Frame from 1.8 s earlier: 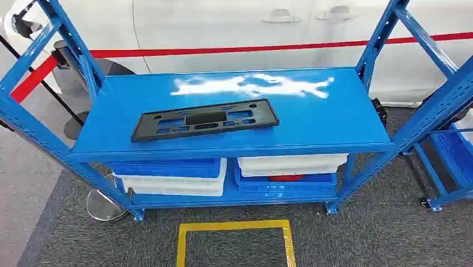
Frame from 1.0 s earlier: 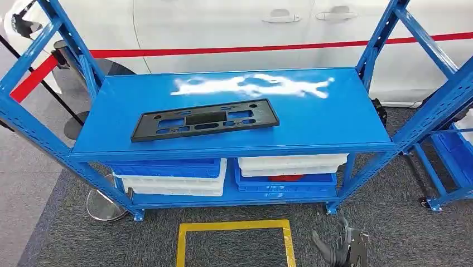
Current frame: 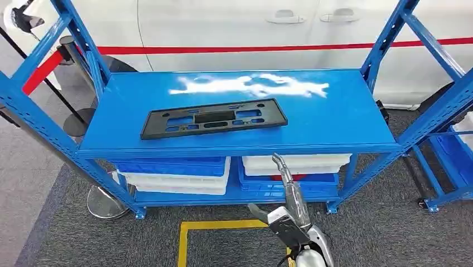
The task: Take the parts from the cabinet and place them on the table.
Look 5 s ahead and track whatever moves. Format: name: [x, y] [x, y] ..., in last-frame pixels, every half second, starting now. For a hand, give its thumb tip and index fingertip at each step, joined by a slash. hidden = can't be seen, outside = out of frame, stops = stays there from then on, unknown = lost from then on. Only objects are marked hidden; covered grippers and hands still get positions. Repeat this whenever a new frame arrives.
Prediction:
black license plate holder: [214, 119] [211, 121] [211, 123] [214, 125] [219, 129] [225, 135] [231, 141] [232, 156] [233, 172] [228, 163] [228, 155]
right robot hand: [250, 206]/[275, 156] [227, 189]/[239, 139] [210, 185]/[206, 139] [196, 188]/[176, 150] [192, 194]/[166, 162] [194, 202]/[170, 174] [197, 211]/[174, 186] [202, 202]/[181, 171] [206, 192]/[189, 157] [210, 193]/[195, 158] [213, 195]/[198, 160]

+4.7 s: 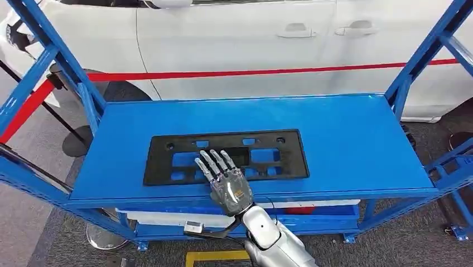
black license plate holder: [226, 157] [230, 154] [234, 150] [233, 149] [230, 150] [232, 145] [236, 137] [320, 142] [359, 154] [365, 170] [368, 184]
right robot hand: [212, 195]/[197, 160] [213, 194]/[198, 159] [215, 194]/[200, 159] [219, 183]/[206, 149] [226, 165]/[216, 134] [233, 157]/[227, 134] [242, 150]/[238, 136] [313, 163]/[300, 162] [350, 180]/[332, 186] [360, 198]/[341, 204] [361, 211]/[344, 217]

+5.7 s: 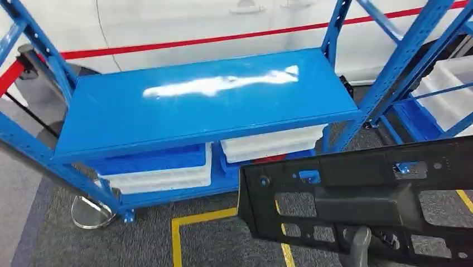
black license plate holder: [371, 204] [380, 207] [388, 210] [373, 206] [364, 200] [359, 200] [350, 198] [339, 197] [334, 196] [337, 197] [341, 198]
right robot hand: [364, 229]/[349, 235] [374, 233]/[358, 239] [384, 236]/[367, 243] [361, 230]/[351, 237] [349, 227]/[341, 236] [342, 225]/[335, 234] [329, 225]/[329, 234] [315, 227]/[324, 234] [308, 228]/[322, 235] [311, 230]/[325, 236] [315, 231]/[329, 238]

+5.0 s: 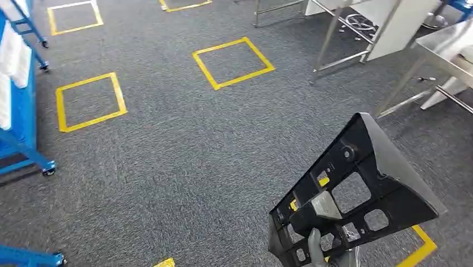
black license plate holder: [341, 198] [340, 199] [337, 196] [333, 191] [333, 192] [332, 192] [330, 191] [332, 191] [335, 191] [361, 185] [396, 163]
right robot hand: [315, 231]/[329, 238] [312, 230]/[326, 238] [311, 228]/[325, 235] [309, 222]/[323, 229] [308, 223]/[322, 230] [309, 222]/[323, 229] [309, 221]/[324, 228] [311, 221]/[326, 229] [314, 220]/[328, 228] [336, 214]/[349, 222] [362, 190]/[375, 200]

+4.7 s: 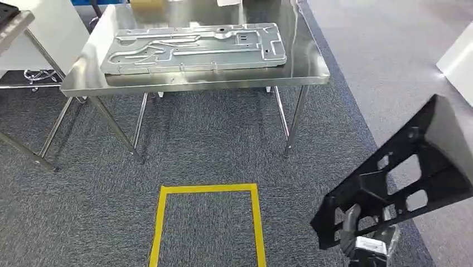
black license plate holder: [387, 178] [403, 153] [367, 138] [367, 124] [372, 112] [339, 83] [310, 64] [299, 66] [309, 78] [307, 84] [277, 101]
right robot hand: [356, 207]/[369, 216] [367, 178]/[380, 189] [338, 171]/[353, 177] [344, 156]/[362, 161] [347, 147]/[366, 151] [330, 129]/[346, 109] [312, 116]/[327, 86] [305, 111]/[317, 89] [315, 108]/[321, 89] [306, 104]/[308, 86] [276, 114]/[274, 99]

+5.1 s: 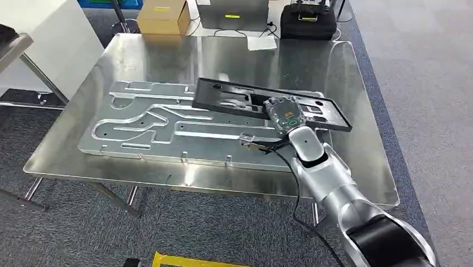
black license plate holder: [271, 104] [252, 117] [241, 116] [255, 116] [249, 111] [260, 98] [251, 77] [270, 66] [294, 63] [332, 72] [371, 83]
right robot hand: [271, 116]/[267, 102] [251, 122]/[243, 101] [249, 122]/[242, 100] [241, 124]/[256, 89] [269, 160]/[295, 100] [336, 247]/[372, 184] [353, 234]/[393, 206] outside outside outside outside

